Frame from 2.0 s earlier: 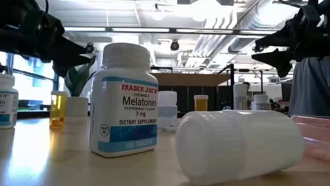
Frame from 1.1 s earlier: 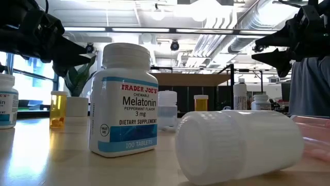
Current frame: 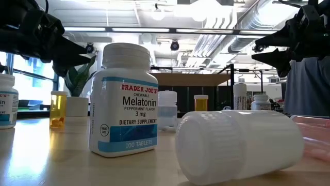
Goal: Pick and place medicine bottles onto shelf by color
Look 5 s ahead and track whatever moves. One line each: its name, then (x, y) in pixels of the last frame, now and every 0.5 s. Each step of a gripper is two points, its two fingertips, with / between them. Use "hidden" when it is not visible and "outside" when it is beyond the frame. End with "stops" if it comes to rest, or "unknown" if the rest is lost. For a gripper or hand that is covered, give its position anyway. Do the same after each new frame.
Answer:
amber pill bottle with white cap: (58, 110) (58, 110) (58, 110) (58, 110) (58, 110) (58, 110) (58, 110) (58, 110) (58, 110) (55, 109) (85, 75)
robot's left gripper: (91, 61)/(87, 53) (91, 61)/(88, 53) (90, 57)/(87, 48) (83, 46)/(78, 38) (82, 42)/(75, 32) (74, 60)/(66, 50) (66, 78)/(49, 71) (69, 95)/(53, 93) (66, 105)/(54, 105) (63, 105)/(55, 105) (91, 72)/(86, 69)

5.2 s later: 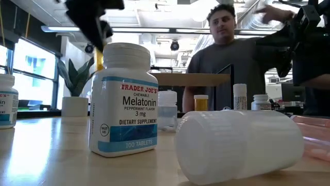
amber pill bottle with white cap: (100, 58) (130, 36) (131, 36) (129, 37) hidden hidden hidden hidden hidden hidden hidden
robot's left gripper: (106, 55)/(103, 51) (131, 35)/(131, 33) (127, 28)/(128, 28) (128, 34)/(131, 33) (133, 51)/(135, 50) (135, 65)/(137, 64) (137, 70)/(139, 69) (136, 71)/(139, 70) (133, 71)/(137, 70) (134, 65)/(137, 65) (136, 50)/(140, 47)
robot's right gripper: (255, 45)/(251, 58) (255, 45)/(251, 58) (255, 45)/(251, 58) (255, 45)/(251, 58) (255, 45)/(251, 58) (255, 45)/(251, 58) (255, 45)/(251, 58) (254, 44)/(252, 59) (253, 36)/(251, 52) (252, 36)/(250, 51) (255, 21)/(253, 36)

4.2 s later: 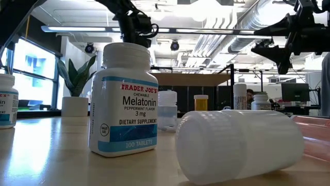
robot's left gripper: (134, 71)/(138, 70) (134, 59)/(137, 59) (143, 45)/(146, 39) (157, 47)/(159, 39) (163, 41)/(165, 30) (152, 35)/(153, 23) (145, 16)/(145, 2) (144, 13)/outside stops
robot's right gripper: (253, 35)/(250, 50) (253, 30)/(251, 46) (257, 14)/(256, 28) (259, 17)/(262, 29) (260, 20)/(265, 28) (260, 5)/(267, 12) outside (269, 6)/(280, 10) (266, 43)/(275, 47) (262, 60)/(265, 64) (265, 76)/(260, 77)

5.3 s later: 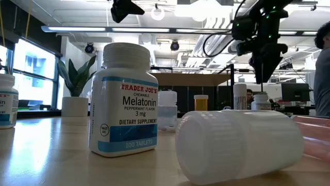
white melatonin bottle with blue label: (261, 109) (261, 109) (261, 109) (266, 107) (268, 90) (256, 69) (230, 51) (220, 54) (215, 61) (211, 67) (210, 67)
robot's left gripper: (143, 13)/outside (143, 13)/outside (143, 13)/outside (143, 13)/outside (143, 13)/outside (143, 15)/(144, 3) (143, 16)/(144, 4) (143, 16)/(144, 4) (143, 16)/(144, 4) (143, 16)/(144, 4) (138, 22)/(138, 10)
robot's right gripper: (264, 84)/(259, 85) (263, 96)/(259, 98) (263, 100)/(260, 101) (269, 99)/(267, 100) (274, 83)/(274, 84) (256, 55)/(259, 56) (229, 39)/(232, 40) (214, 51)/(217, 53) (211, 60)/(214, 62) (211, 62)/(214, 64) (209, 62)/(213, 65)

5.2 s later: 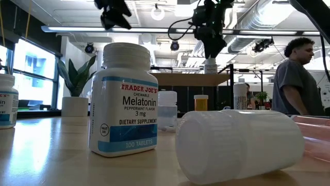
white melatonin bottle with blue label: (5, 102) (5, 102) (5, 102) (5, 102) (5, 102) (5, 102) (5, 102) (5, 102) (6, 102) (18, 96) (40, 80)
robot's left gripper: (129, 29)/(129, 18) (94, 41)/(91, 31) (67, 28)/(59, 17) (29, 37)/(21, 29) (9, 54)/outside (10, 63)/outside (9, 69)/outside (10, 78)/(1, 76) (7, 82)/outside (9, 91)/(3, 90) (38, 75)/(38, 70)
robot's right gripper: (207, 59)/(212, 61) (202, 44)/(207, 47) (206, 43)/(211, 47) (206, 43)/(211, 46) (205, 43)/(210, 46) stops

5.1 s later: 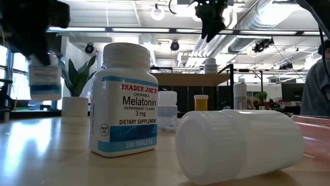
white melatonin bottle with blue label: (45, 77) (75, 58) (105, 39) (127, 45) hidden hidden hidden hidden hidden hidden hidden
robot's left gripper: (48, 71)/(50, 66) (91, 46)/(93, 41) (107, 32)/(109, 30) (125, 36)/(127, 35) (127, 54)/(127, 54) (125, 59)/(126, 59) (125, 59)/(125, 60) (128, 52)/(129, 52) (123, 41)/(123, 37) (112, 41)/(113, 35) (107, 34)/(108, 24)
robot's right gripper: (202, 39)/(207, 43) (199, 34)/(203, 38) (197, 33)/(203, 38) (193, 29)/(199, 34) (192, 28)/(199, 34) (192, 28)/(199, 33) (190, 22)/(196, 29) (187, 13)/(193, 22) (192, 20)/(196, 29) (197, 23)/(199, 32) (209, 13)/(208, 27)

